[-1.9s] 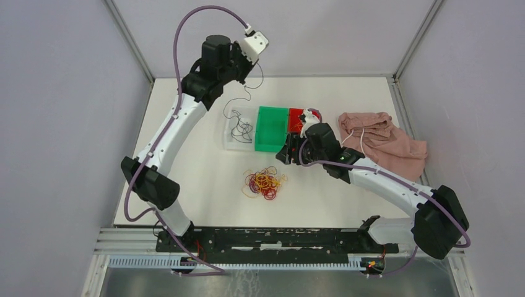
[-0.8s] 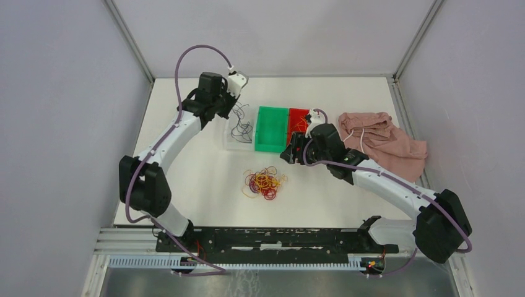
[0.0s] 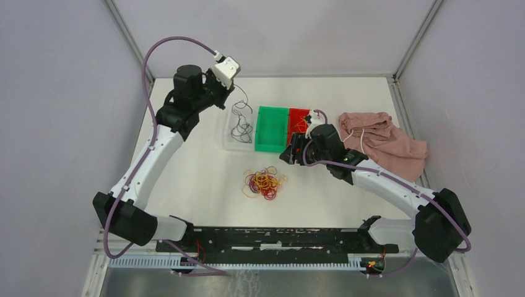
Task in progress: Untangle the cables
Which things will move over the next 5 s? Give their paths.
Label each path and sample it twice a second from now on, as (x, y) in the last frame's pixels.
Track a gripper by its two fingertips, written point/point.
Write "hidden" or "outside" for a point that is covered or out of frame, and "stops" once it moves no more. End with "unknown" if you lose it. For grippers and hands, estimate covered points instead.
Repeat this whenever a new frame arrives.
clear plastic bin: (240, 129) (240, 129) (240, 129) (240, 129) (240, 129) (240, 129) (240, 129) (243, 129) (255, 131) stops
green plastic bin: (272, 130) (272, 130) (272, 130) (272, 130) (272, 130) (272, 130) (272, 130) (273, 127) (279, 115) stops
red plastic bin: (303, 131) (303, 131) (303, 131) (303, 131) (303, 131) (303, 131) (303, 131) (303, 127) (302, 100) stops
thin black cable: (241, 122) (242, 126) (242, 127) (242, 129) (242, 129) (242, 129) (242, 129) (244, 129) (255, 131) stops
thin yellow cable: (303, 130) (303, 130) (303, 130) (303, 130) (303, 130) (303, 130) (303, 130) (303, 126) (302, 100) stops
robot's left gripper: (234, 88)/(234, 88) (234, 115)/(234, 115) (232, 119)/(232, 119) (243, 114)/(243, 114) (241, 106)/(250, 120) (240, 99)/(247, 110) (242, 103)/(246, 109) (245, 106)/(247, 110) (243, 110)/(244, 113) (241, 108)/(245, 118) (241, 113)/(246, 124)
robot's right gripper: (281, 156)/(293, 156) (281, 157)/(293, 157) (280, 157)/(292, 157) (283, 154)/(295, 154) (285, 154)/(297, 155) (285, 156)/(298, 156) (285, 157)/(298, 157) (285, 158)/(296, 158) (283, 159)/(294, 159) (278, 145)/(289, 146) (267, 123)/(276, 122)

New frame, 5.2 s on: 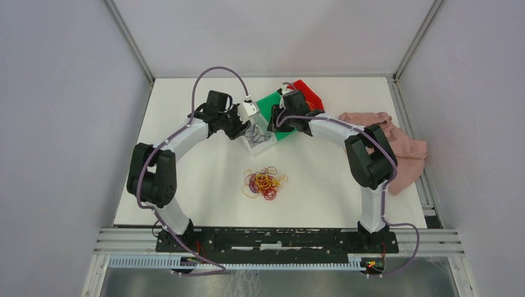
clear plastic bin: (256, 133) (242, 142) (239, 144) (239, 142) (239, 140) (240, 133) (241, 128) stops
green plastic bin: (279, 116) (268, 127) (267, 131) (267, 132) (267, 130) (270, 130) stops
red plastic bin: (302, 101) (295, 114) (296, 119) (295, 122) (297, 123) (301, 129) (304, 135) stops
thin black cable: (257, 134) (242, 141) (238, 140) (238, 140) (239, 138) (242, 131) (244, 126) stops
thin yellow cable: (302, 101) (296, 116) (296, 119) hidden (298, 126) (302, 131) (304, 135) hidden hidden (304, 135) (304, 135)
robot's left gripper: (241, 125)/(245, 134) (232, 129)/(238, 138) (220, 114)/(228, 125) (217, 143)/(228, 156) (216, 138)/(229, 149) (221, 129)/(230, 140) (218, 122)/(230, 138) (220, 128)/(229, 148) (242, 164)/(250, 176) (244, 172)/(251, 178) (246, 177)/(249, 179)
robot's right gripper: (268, 129)/(275, 129) (255, 139)/(261, 139) (252, 142)/(264, 143) (259, 121)/(272, 120) (279, 122)/(291, 120) (285, 132)/(293, 131) (281, 124)/(293, 122) (273, 131)/(289, 126) (282, 156)/(296, 151) (290, 149)/(304, 144) (290, 148)/(304, 144)

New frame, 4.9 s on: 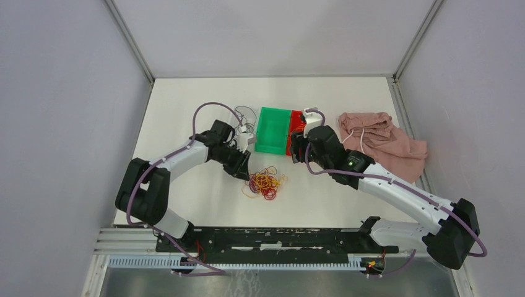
multicoloured cable tangle: (264, 183) (264, 183) (254, 172) (256, 174) (259, 171) (261, 167) (264, 166) (266, 166) (267, 167) stops
thin red cable: (262, 184) (262, 183) (252, 167) (256, 168) (258, 166) (258, 160) (261, 153) (268, 138) (265, 99) (254, 95) (254, 102)
long thin red cable: (266, 185) (266, 185) (253, 169) (256, 171) (257, 169) (257, 167) (261, 167) (263, 167) (265, 167) stops
robot's left gripper: (246, 177)/(249, 179) (247, 175)/(247, 175) (248, 153)/(248, 153) (253, 146)/(253, 146) (254, 149)/(254, 149) (263, 145)/(263, 145) (267, 129)/(267, 129) (266, 107)/(266, 107) (251, 64)/(251, 64) (238, 57)/(238, 57) (247, 75)/(247, 75)
robot's right gripper: (290, 148)/(304, 144) (287, 150)/(301, 146) (264, 154)/(276, 147) (257, 157)/(267, 149) (257, 149)/(267, 142) (251, 151)/(261, 145) (256, 151)/(267, 147) (264, 166)/(276, 162) (266, 176)/(277, 172) (263, 155)/(277, 148) (262, 131)/(277, 117)

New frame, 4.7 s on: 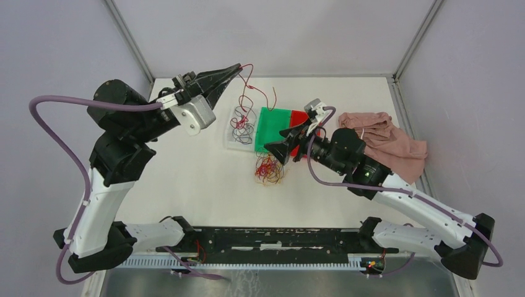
multicoloured cable tangle: (269, 169) (269, 169) (269, 169) (269, 169) (269, 169) (269, 169) (269, 169) (269, 171) (270, 178) (272, 186) (272, 185)
thin red cable: (249, 100) (258, 104) (262, 109) (264, 111) (264, 103) (258, 103) (257, 106) (267, 108) (270, 103) (275, 109) (274, 119)
long thin red cable: (267, 168) (267, 168) (267, 168) (267, 168) (267, 168) (267, 168) (267, 168) (267, 170) (267, 176) (269, 182) (270, 180)
robot's left gripper: (242, 66)/(242, 66) (247, 79)/(247, 79) (250, 85)/(250, 85) (251, 88)/(251, 88) (248, 77)/(248, 77) (245, 72)/(245, 72) (243, 69)/(243, 69) (260, 86)/(260, 86) (255, 78)/(255, 78) (268, 83)/(268, 83) (269, 90)/(269, 90)
robot's right gripper: (265, 144)/(279, 132) (261, 126)/(276, 114) (251, 118)/(265, 108) (254, 113)/(262, 109) (258, 130)/(265, 129) (262, 136)/(269, 135) (267, 148)/(275, 147) (261, 149)/(271, 147) (264, 170)/(272, 166) (268, 162)/(282, 157) (286, 156)/(302, 154)

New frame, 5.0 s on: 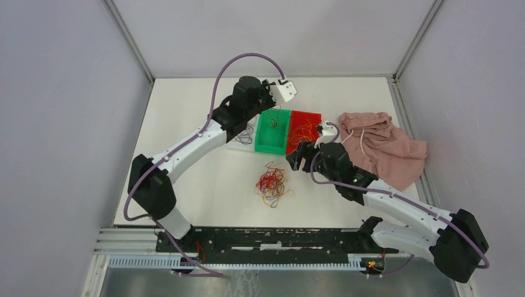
thin red cable: (274, 120) (276, 125) (276, 133) stops
long thin red cable: (270, 180) (270, 180) (270, 180) (270, 180) (270, 180) (270, 178) (267, 179) (265, 181) (265, 180) (264, 176) (260, 161)
robot's left gripper: (269, 91)/(269, 91) (269, 95)/(271, 99) (263, 109)/(267, 121) (249, 141)/(252, 153) (240, 141)/(244, 154) (238, 150)/(241, 163) (246, 150)/(250, 164) (254, 161)/(258, 173) (260, 166)/(262, 170) (259, 157)/(259, 157) (258, 141)/(258, 141)
robot's right gripper: (287, 155)/(303, 154) (297, 154)/(313, 155) (291, 158)/(305, 157) (271, 161)/(282, 159) (268, 165)/(272, 163) (266, 156)/(266, 156) (258, 153)/(258, 153) (255, 153)/(255, 153) (257, 149)/(257, 149) (258, 153)/(264, 150) (260, 159)/(270, 152)

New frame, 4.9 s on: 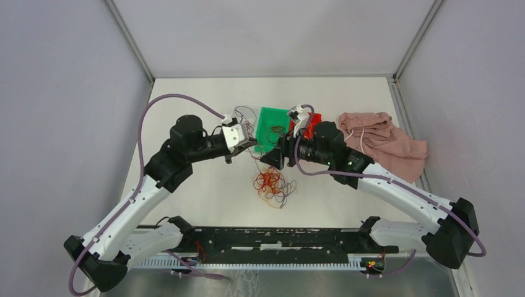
multicoloured cable tangle: (273, 186) (273, 186) (271, 186) (266, 186) (266, 187) (268, 191) (275, 196) stops
long thin red cable: (260, 162) (259, 157) (255, 140) (248, 107) (229, 89) (218, 105) (211, 108) (213, 99) (218, 89) (252, 155) (253, 164)
robot's left gripper: (258, 142)/(258, 142) (259, 131)/(259, 131) (261, 106)/(261, 106) (248, 67)/(248, 67) (222, 12)/(222, 12) outside outside outside outside (243, 135)/(243, 137) (253, 157)/(254, 168)
robot's right gripper: (261, 158)/(271, 151) (258, 157)/(269, 151) (247, 161)/(256, 157) (246, 173)/(254, 171) (251, 184)/(259, 181) (253, 190)/(263, 186) (262, 193)/(272, 187) (261, 170)/(265, 166) (258, 169)/(258, 169) (259, 160)/(259, 160) (257, 165)/(257, 165)

